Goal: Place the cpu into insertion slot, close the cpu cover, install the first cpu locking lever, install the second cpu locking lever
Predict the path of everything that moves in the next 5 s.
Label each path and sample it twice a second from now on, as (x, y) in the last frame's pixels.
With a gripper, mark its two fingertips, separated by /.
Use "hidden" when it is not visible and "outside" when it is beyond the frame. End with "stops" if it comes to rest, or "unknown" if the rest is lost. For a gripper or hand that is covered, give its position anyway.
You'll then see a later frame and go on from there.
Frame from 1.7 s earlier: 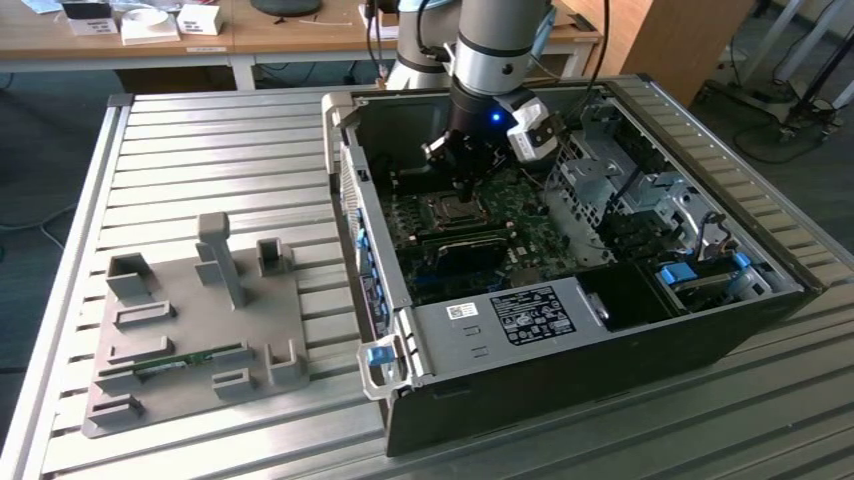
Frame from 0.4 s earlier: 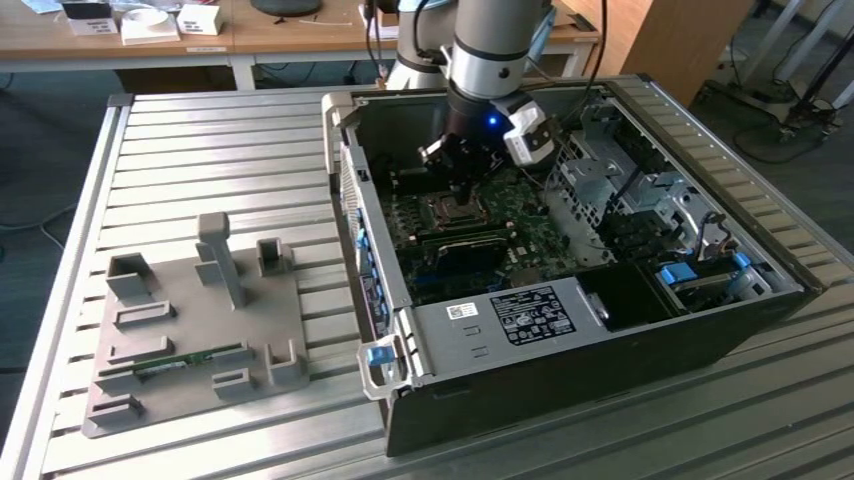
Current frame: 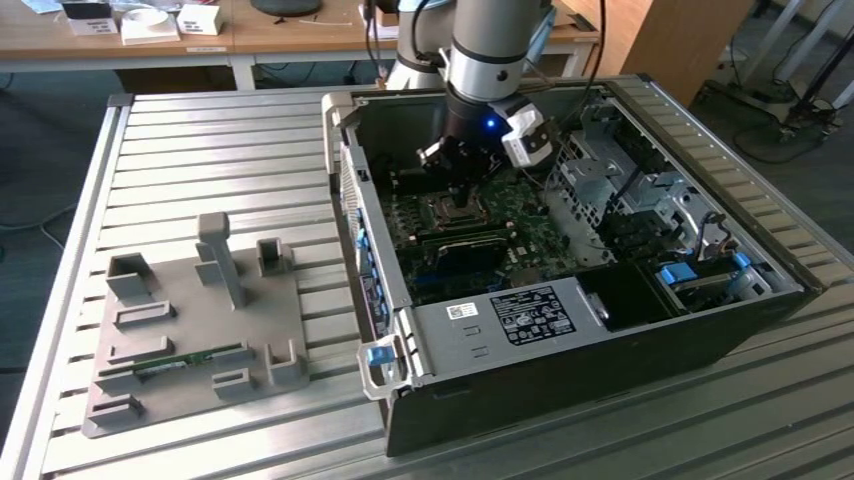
metal CPU locking lever: (476, 209) (475, 209) (473, 211) (470, 213) (467, 216) (465, 218) stops
gripper: (462, 200)/(462, 200) (460, 202)/(460, 202) (458, 205)/(457, 205) (453, 209)/(453, 209) (450, 212)/(450, 212) (447, 217)/(447, 217) (446, 219)/(445, 219) stops

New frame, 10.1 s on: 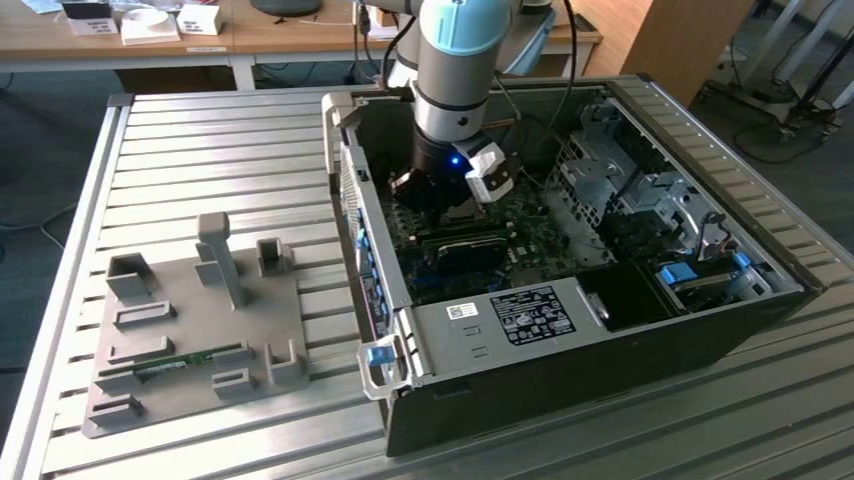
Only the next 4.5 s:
gripper: (436, 221)/(436, 221) (436, 217)/(436, 217) (437, 212)/(437, 212) (437, 211)/(437, 211) (438, 211)/(437, 211) (441, 210)/(441, 210) (447, 209)/(447, 209) (453, 207)/(453, 207) (458, 204)/(458, 204) (459, 199)/(458, 199)

